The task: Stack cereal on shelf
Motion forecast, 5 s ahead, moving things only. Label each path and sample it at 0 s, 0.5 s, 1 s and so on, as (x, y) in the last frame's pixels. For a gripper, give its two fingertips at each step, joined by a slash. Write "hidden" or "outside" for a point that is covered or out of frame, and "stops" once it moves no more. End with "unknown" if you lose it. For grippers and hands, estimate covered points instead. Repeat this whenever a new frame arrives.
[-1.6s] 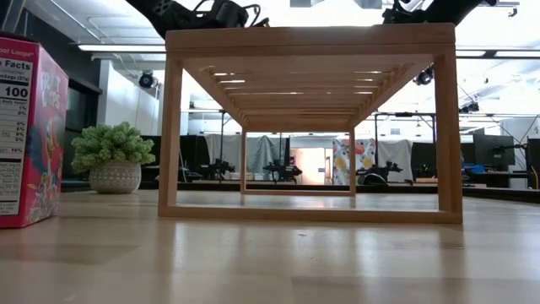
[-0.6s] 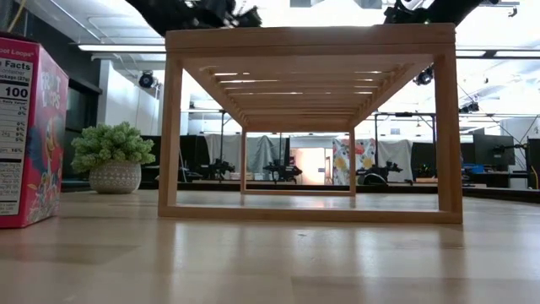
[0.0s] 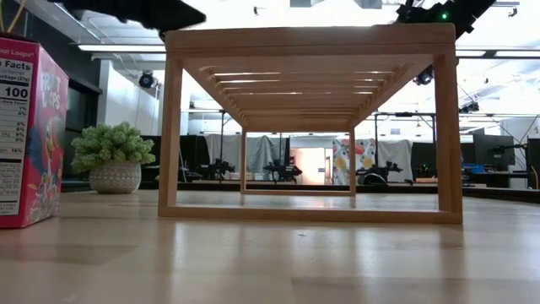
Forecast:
red Froot Loops cereal box: (28, 136) (28, 136) (28, 136) (28, 136) (28, 136) (45, 137) (74, 151) (107, 183) (113, 189) stops
left gripper: (205, 18)/(170, 40) (144, 11)/(147, 36) (83, 5)/(123, 33) (29, 3)/(102, 32) (7, 19)/(90, 38) (0, 46)/(83, 59) (4, 69)/(87, 77) (13, 78)/(107, 80) (79, 94)/(134, 90) (134, 133)/(154, 132) (136, 166)/(144, 163)
right gripper: (375, 78)/(379, 80) (375, 78)/(379, 81) (375, 79)/(379, 81) (377, 81)/(380, 83) (382, 88)/(385, 91) (384, 91)/(388, 93) (385, 91)/(388, 94) (385, 91)/(388, 94) (398, 99)/(402, 101) (404, 102)/(408, 104) (404, 101)/(409, 104)

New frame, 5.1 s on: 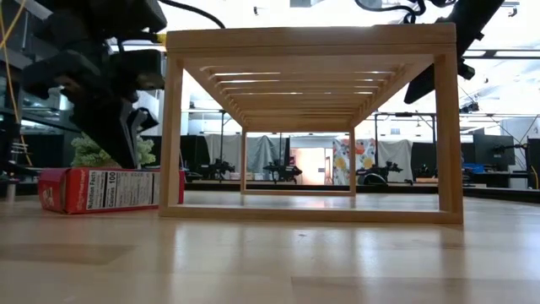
red Froot Loops cereal box: (111, 189) (101, 187) (87, 186) (79, 186) (96, 187) (112, 186) (116, 185) (115, 185) (113, 185) (107, 185) (120, 185)
left gripper: (134, 171)/(140, 169) (117, 173)/(122, 171) (67, 173)/(72, 172) (16, 177)/(22, 175) (64, 184)/(70, 183) (141, 172)/(146, 171) (146, 144)/(150, 143) (110, 145)/(114, 142) (74, 168)/(78, 166) (63, 174)/(68, 171) (38, 181)/(44, 178)

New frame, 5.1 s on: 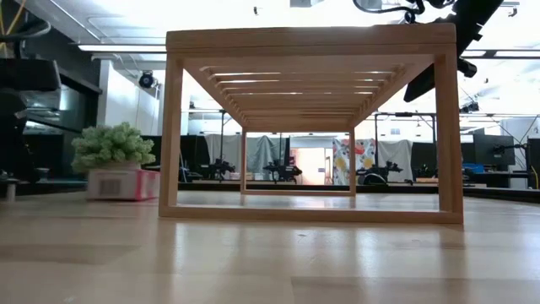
red Froot Loops cereal box: (124, 185) (132, 185) (132, 185) (131, 185) (131, 186) (130, 186) (130, 186) (137, 185) (156, 185) (164, 185) (164, 185)
left gripper: (33, 182)/(38, 180) (104, 154)/(108, 152) (127, 153)/(132, 149) (127, 161)/(132, 158) (127, 168)/(132, 166) (124, 172)/(129, 169) (119, 172)/(124, 169) (119, 178)/(124, 175) (126, 187)/(131, 184) (124, 168)/(129, 164) (130, 154)/(135, 151)
right gripper: (403, 100)/(408, 102) (397, 114)/(401, 117) stops

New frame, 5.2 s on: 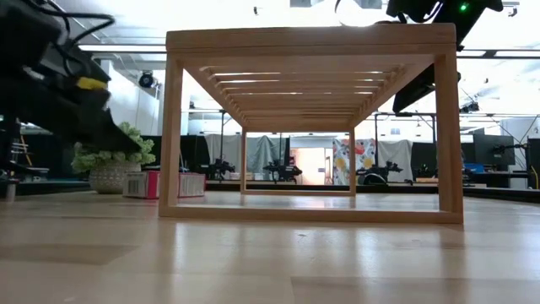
red Froot Loops cereal box: (164, 185) (164, 185) (164, 182) (161, 178) (156, 173) (151, 167) (146, 161) (132, 157) stops
left gripper: (137, 152)/(141, 149) (133, 164)/(137, 161) (129, 171)/(133, 167) (123, 172)/(127, 168) (118, 176)/(123, 172) (114, 182)/(119, 179) (110, 189)/(115, 185) (105, 198)/(110, 194) (55, 201)/(61, 197) (145, 40)/(150, 35) (130, 78)/(151, 73)

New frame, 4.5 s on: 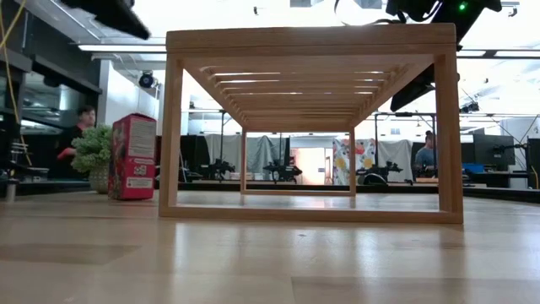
red Froot Loops cereal box: (132, 157) (133, 157) (134, 158) (138, 134) (143, 105) (148, 76) (219, 54) (289, 32) (334, 22) (342, 30) (341, 35)
left gripper: (145, 40)/(150, 35) (130, 78)/(151, 73) (115, 116)/(151, 111) (120, 108)/(155, 102) (130, 88)/(160, 81) (139, 68)/(165, 59) (208, 54)/(233, 47) (276, 40)/(301, 34) (321, 31)/(345, 29) (331, 31)/(349, 34) (317, 19)/(336, 21)
right gripper: (390, 110)/(394, 112) (390, 110)/(394, 112) (390, 110)/(394, 112) (390, 110)/(394, 112) (390, 110)/(394, 112) (390, 110)/(394, 112) (382, 90)/(386, 93) (374, 71)/(378, 74) (371, 59)/(375, 63) (374, 59)/(378, 63) (380, 61)/(384, 64)

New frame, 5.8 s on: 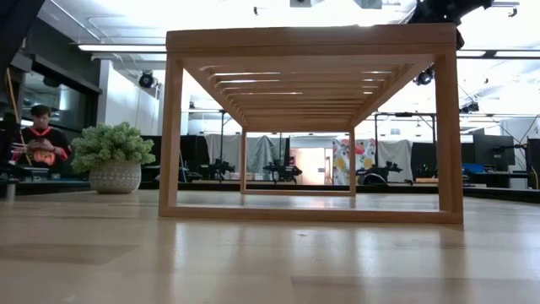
left gripper: (295, 0)/(314, 0) (286, 28)/(292, 25) (289, 43)/(295, 42) (283, 56)/(288, 57) (278, 63)/(283, 64) stops
right gripper: (390, 64)/(394, 67) (411, 71)/(415, 73) (413, 77)/(417, 79) (411, 80)/(415, 82) (410, 87)/(416, 91) (402, 84)/(408, 88) (392, 79)/(397, 82) (387, 75)/(391, 78) stops

